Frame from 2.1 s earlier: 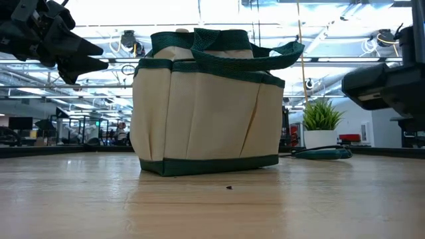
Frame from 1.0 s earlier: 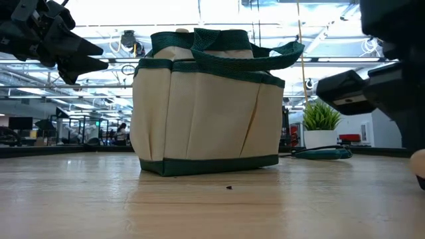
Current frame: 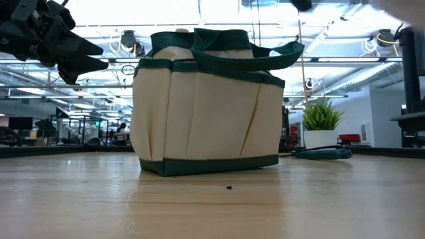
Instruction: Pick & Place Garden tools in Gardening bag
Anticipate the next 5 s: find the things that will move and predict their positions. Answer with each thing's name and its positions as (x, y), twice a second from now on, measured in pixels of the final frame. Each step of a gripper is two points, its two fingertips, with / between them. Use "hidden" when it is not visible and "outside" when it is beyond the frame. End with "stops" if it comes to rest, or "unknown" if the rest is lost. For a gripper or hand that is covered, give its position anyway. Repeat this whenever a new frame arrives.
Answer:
wooden-handled garden tool: (406, 9) hidden hidden hidden hidden hidden hidden (171, 7) (171, 27) (169, 43) (165, 63)
robot's right gripper: outside outside outside outside outside outside outside outside outside (160, 18)/(166, 23) (155, 21)/(162, 28)

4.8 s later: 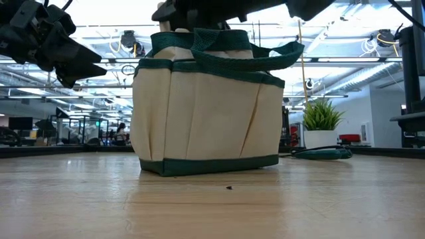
wooden-handled garden tool: (167, 52) (161, 81) stops
robot's right gripper: (157, 21)/(162, 26) (154, 19)/(163, 28) outside (220, 5)/(227, 10) (276, 45)/(284, 49) (297, 72)/(309, 77) (309, 104)/(323, 108) (312, 112)/(326, 116) (307, 109)/(318, 113) (305, 109)/(318, 113) (303, 111)/(313, 114)

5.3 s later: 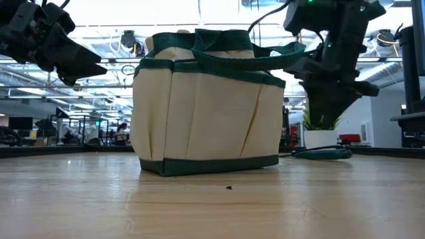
green pruning shears: (316, 153) (317, 153) (323, 154) (326, 147) (311, 114) (271, 61) (241, 22) (232, 8) (214, 12) (206, 22) (202, 23)
robot's left gripper: (108, 71)/(103, 60) (108, 71)/(103, 59) (108, 71)/(103, 59) (108, 71)/(103, 58) (112, 50)/(107, 30) (112, 25)/(105, 1) (112, 20)/outside (112, 19)/outside (111, 16)/outside (129, 3)/outside outside
robot's right gripper: (315, 122)/(325, 123) (325, 142)/(334, 141) (337, 158)/(346, 157) (344, 158)/(347, 157) (333, 118)/(335, 117) (283, 65)/(284, 64) (247, 31)/(248, 29) (238, 6)/(238, 3) (227, 14)/(226, 11) (216, 26)/(214, 24) (211, 26)/(209, 23)

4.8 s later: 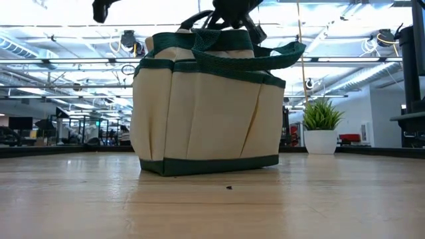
green pruning shears: (203, 26) (199, 19) (199, 19) (198, 18) (190, 13) (184, 12) (183, 14) (173, 25) (167, 32) (168, 14) (162, 4)
robot's left gripper: outside outside (192, 7)/outside (190, 18)/(197, 7) (194, 18)/(198, 4) (195, 12)/(196, 8) (195, 12)/(196, 8) (188, 20)/(189, 16) (180, 27)/(181, 24) outside outside
robot's right gripper: (212, 28)/(210, 25) (209, 23)/(207, 21) (209, 24)/(207, 21) (208, 24)/(206, 22) (203, 21)/(201, 18) (202, 20)/(200, 17) (202, 21)/(199, 15) (206, 22)/(203, 15) (218, 22)/(216, 15) (229, 18)/(230, 13) (241, 16)/(243, 15)

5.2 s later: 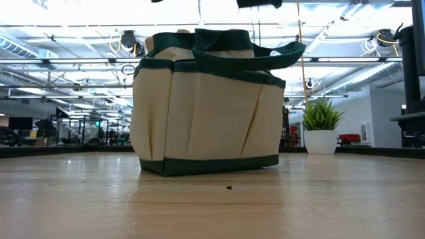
robot's right gripper: (237, 4)/(239, 7) outside outside outside outside outside outside outside outside outside outside

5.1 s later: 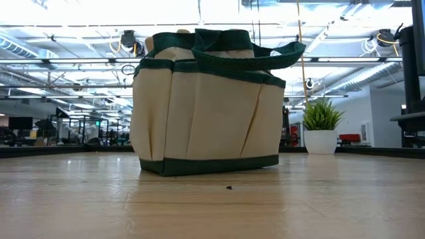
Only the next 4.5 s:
wooden-handled garden tool: (161, 81) (161, 81) (161, 81) (161, 81) (161, 81) (161, 81) (161, 81) (161, 81) (167, 80) (170, 84)
green pruning shears: hidden (229, 2) (230, 3) (212, 4) (185, 5) (183, 12) (182, 23) (183, 36) (187, 46) hidden
robot's left gripper: outside outside outside (135, 4)/outside (129, 12)/outside (126, 8)/outside stops
robot's right gripper: outside outside outside outside outside outside outside (180, 13)/(183, 15) (185, 29)/(188, 31) (181, 30)/(185, 34)

